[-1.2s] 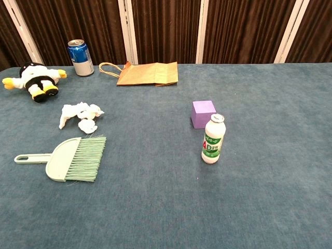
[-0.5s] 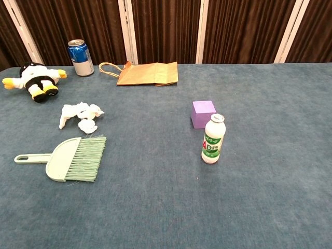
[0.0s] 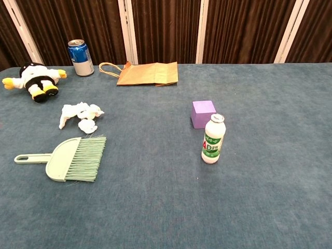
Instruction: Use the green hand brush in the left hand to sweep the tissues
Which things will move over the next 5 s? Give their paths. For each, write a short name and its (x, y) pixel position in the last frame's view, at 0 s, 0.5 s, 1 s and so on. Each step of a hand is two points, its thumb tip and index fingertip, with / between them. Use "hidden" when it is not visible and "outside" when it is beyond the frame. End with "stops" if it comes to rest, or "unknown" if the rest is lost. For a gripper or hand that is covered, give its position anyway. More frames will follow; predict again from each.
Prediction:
green hand brush: (68, 159) (68, 159) (69, 159) (79, 129) (97, 109) (90, 110) (37, 101) (23, 97) (37, 114) hidden hidden
large crumpled white tissue: (79, 113) (79, 113) (79, 113) (79, 113) (79, 113) (68, 113) (42, 114) (30, 117) (30, 117) hidden (29, 117)
small crumpled white tissue: (87, 126) (87, 126) (87, 126) (87, 126) (87, 126) (77, 125) (59, 123) (53, 123) (51, 123) stops
left robot hand: outside (27, 162)/(35, 149) (36, 163)/(42, 152) (44, 128)/(49, 118) (65, 102)/(69, 94) (61, 102)/(64, 94) (30, 104)/(32, 96) outside (21, 104)/(27, 96) outside outside

